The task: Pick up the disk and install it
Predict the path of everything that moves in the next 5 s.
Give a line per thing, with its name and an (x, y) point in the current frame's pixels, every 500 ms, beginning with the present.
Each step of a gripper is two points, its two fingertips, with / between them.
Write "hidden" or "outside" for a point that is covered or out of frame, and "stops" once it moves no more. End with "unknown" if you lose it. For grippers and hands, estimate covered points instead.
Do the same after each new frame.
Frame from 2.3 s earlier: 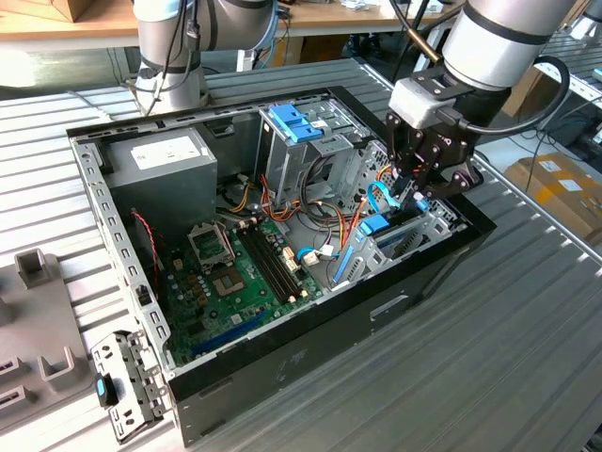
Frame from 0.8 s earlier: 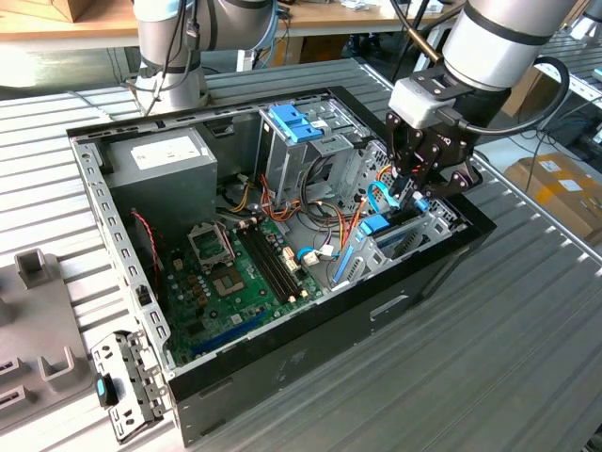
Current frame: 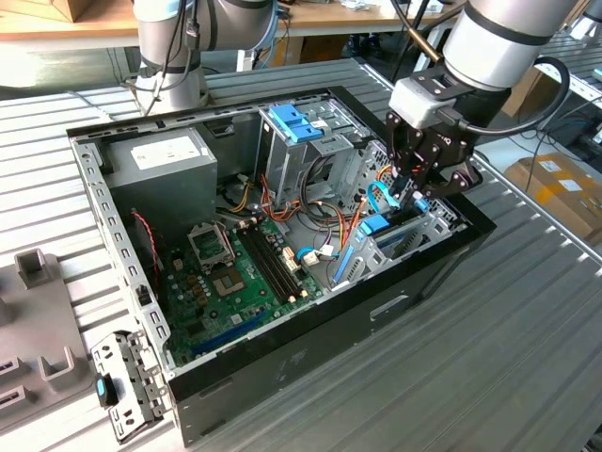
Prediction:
gripper: (397, 192)/(407, 202) (398, 191)/(408, 202) (400, 190)/(410, 201) (402, 190)/(412, 200) (402, 189)/(412, 199) (404, 185)/(414, 196) (405, 183)/(416, 193) (407, 178)/(418, 189) (409, 177)/(419, 188) (412, 176)/(423, 186) (416, 173)/(427, 183)

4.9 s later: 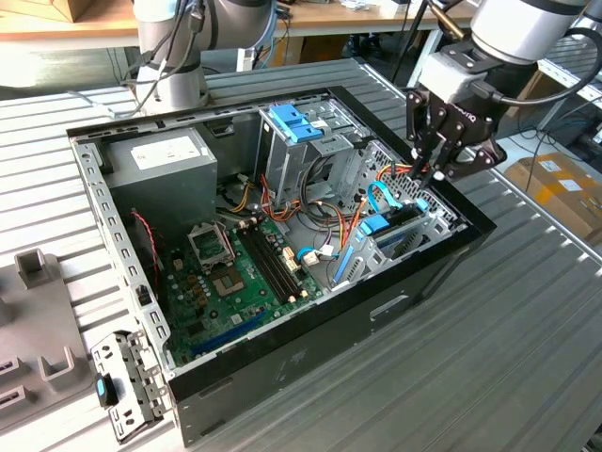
gripper: (415, 174)/(426, 184) (419, 172)/(430, 182) (423, 170)/(434, 180) (424, 169)/(436, 179) stops

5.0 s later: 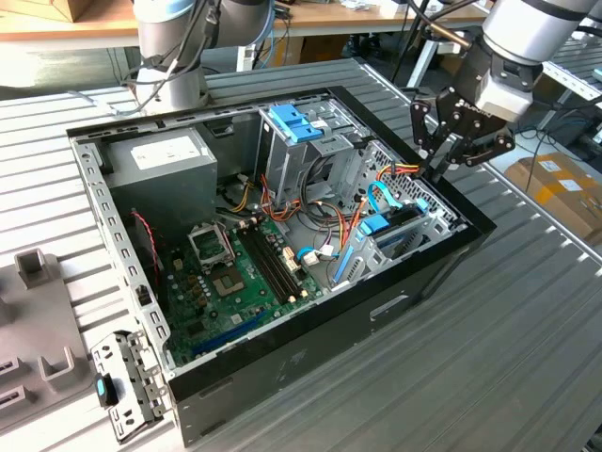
gripper: (422, 169)/(435, 175) (424, 168)/(437, 173) (426, 167)/(439, 172) (422, 164)/(436, 168) (420, 161)/(434, 166) (420, 160)/(433, 164) stops

